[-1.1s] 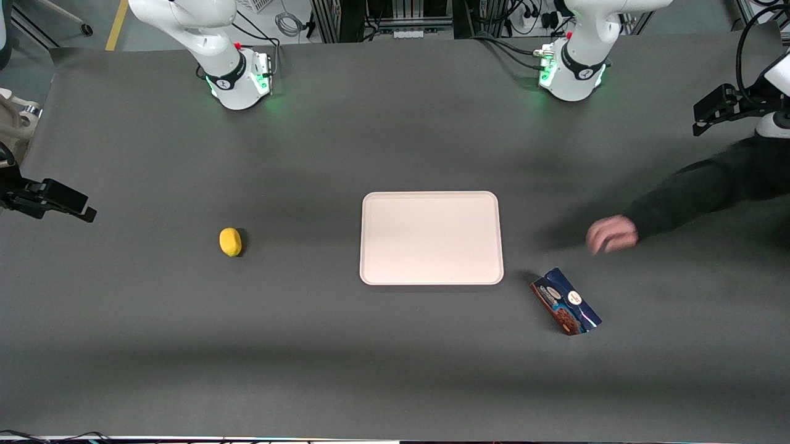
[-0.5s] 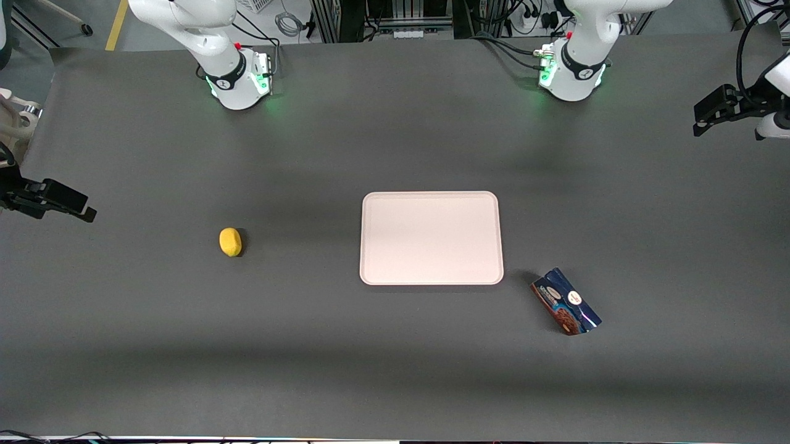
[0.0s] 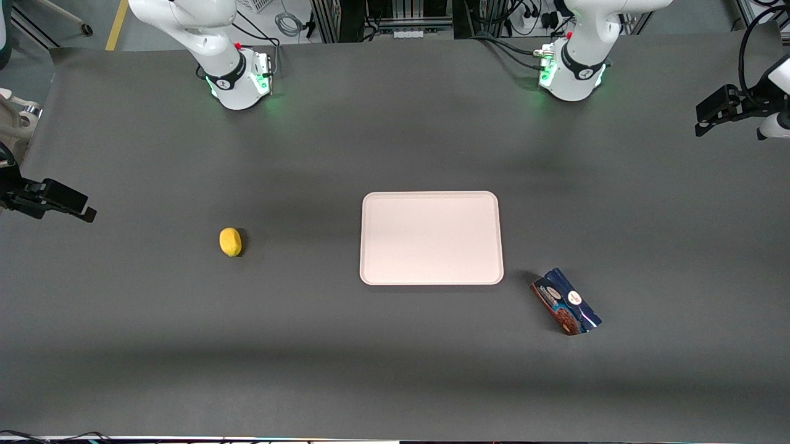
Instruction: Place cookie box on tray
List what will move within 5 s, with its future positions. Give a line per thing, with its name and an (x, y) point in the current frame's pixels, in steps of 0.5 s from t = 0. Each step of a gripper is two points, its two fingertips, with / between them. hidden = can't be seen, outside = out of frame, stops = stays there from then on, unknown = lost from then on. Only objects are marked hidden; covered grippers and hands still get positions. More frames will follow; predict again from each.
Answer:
blue cookie box: (567, 302) (567, 302) (567, 302) (567, 302) (567, 302) (567, 302) (571, 302) (608, 275) (637, 191) (539, 183) (490, 220)
right gripper: (696, 126)/(697, 134) (703, 108)/(707, 118) (651, 140)/(657, 152) (584, 236)/(590, 245) (562, 279)/(569, 288) (558, 294)/(565, 303) (563, 296)/(571, 305) (599, 264)/(609, 276) (625, 169)/(634, 185) (530, 164)/(532, 177) (483, 214)/(484, 225)

